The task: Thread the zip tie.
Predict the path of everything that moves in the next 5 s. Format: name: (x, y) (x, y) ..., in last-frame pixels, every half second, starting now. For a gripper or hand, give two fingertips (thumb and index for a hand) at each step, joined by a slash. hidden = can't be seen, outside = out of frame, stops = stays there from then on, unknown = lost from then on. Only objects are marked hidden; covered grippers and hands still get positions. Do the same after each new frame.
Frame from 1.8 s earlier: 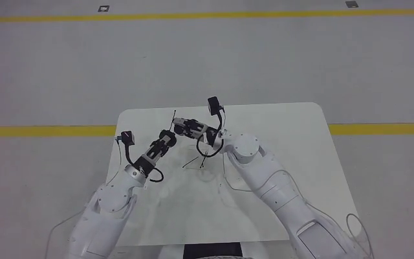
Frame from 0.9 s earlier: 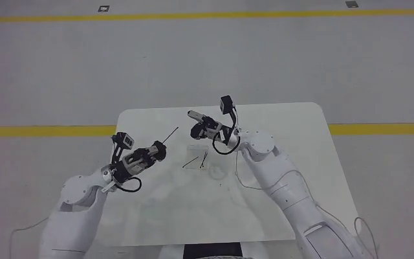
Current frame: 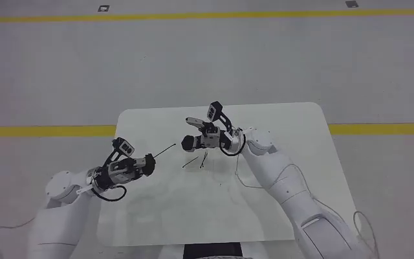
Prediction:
black zip tie: (161, 153) (162, 156) (163, 156) (163, 156) (163, 155) (164, 155) (165, 150) (166, 145) (167, 139) (164, 141) (159, 149)
robot's left gripper: (155, 161)/(155, 161) (156, 164)/(156, 164) (156, 164)/(156, 164) (156, 164)/(156, 164) (156, 164)/(156, 164) (156, 164)/(156, 164) (156, 164)/(156, 164) (156, 164)/(156, 164) (157, 158)/(140, 142) (156, 158)/(133, 136) (159, 162)/(138, 140)
robot's right gripper: (189, 118)/(183, 144) (195, 121)/(182, 151) (192, 125)/(182, 155) (181, 140)/(179, 148) (179, 142)/(178, 150) (177, 147)/(176, 151) (174, 147)/(174, 150) (174, 148)/(174, 148) (179, 135)/(179, 135) (176, 137)/(176, 137) (171, 145)/(171, 145)

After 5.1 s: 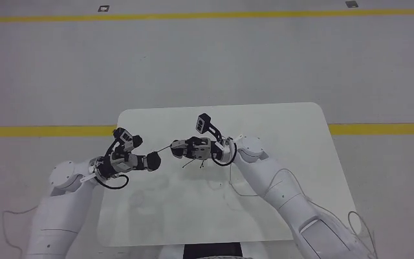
black zip tie: (158, 152) (156, 152) (153, 152) (151, 153) (152, 153) (152, 153) (152, 153) (151, 153) (148, 153) (147, 151) (139, 151)
robot's left gripper: (160, 161)/(139, 139) (163, 161)/(145, 139) (164, 157)/(153, 142) (161, 150)/(160, 149) (163, 152)/(157, 143) (162, 149)/(161, 148) (164, 151)/(160, 146) (162, 148)/(162, 148) (159, 149)/(158, 149) (154, 147)/(154, 147) (139, 144)/(139, 144)
robot's right gripper: (170, 146)/(170, 146) (168, 146)/(168, 146) (165, 147)/(165, 148) (163, 149)/(163, 150) (163, 149)/(163, 149) (164, 149)/(164, 149) (165, 149)/(165, 150) (165, 150)/(165, 150) (178, 131)/(177, 153) stops

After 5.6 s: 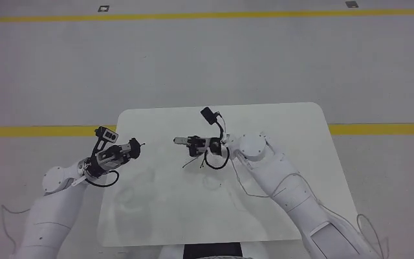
robot's right gripper: (174, 139)/(191, 149) (171, 160)/(196, 156) (172, 165)/(196, 142) (178, 162)/(200, 136) (188, 161)/(203, 131) (191, 160)/(202, 136) (193, 163)/(199, 144) (191, 166)/(196, 148) (191, 164)/(194, 150) (191, 162)/(194, 151) (193, 160)/(196, 148)

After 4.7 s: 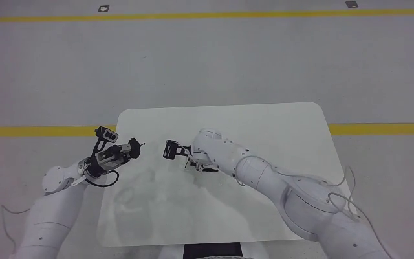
robot's right gripper: (191, 162)/(194, 151) (192, 158)/(195, 149) (191, 161)/(195, 151) (188, 164)/(193, 153) (188, 164)/(192, 152) (194, 162)/(199, 150) (190, 166)/(195, 151) (190, 154)/(195, 143) (192, 152)/(198, 140) (197, 149)/(200, 143) (198, 149)/(200, 145)

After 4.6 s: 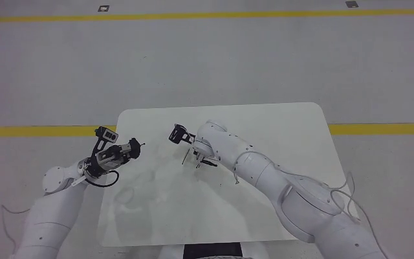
black zip tie: (186, 156) (187, 153) (188, 150) stops
robot's right gripper: (197, 150)/(200, 143) (199, 149)/(201, 145) (204, 148)/(204, 147) (205, 148)/(207, 146) (190, 154)/(208, 128) (191, 160)/(207, 131) (196, 163)/(208, 136) (198, 160)/(203, 147) (196, 162)/(201, 147) (196, 166)/(202, 149) (194, 165)/(200, 148)

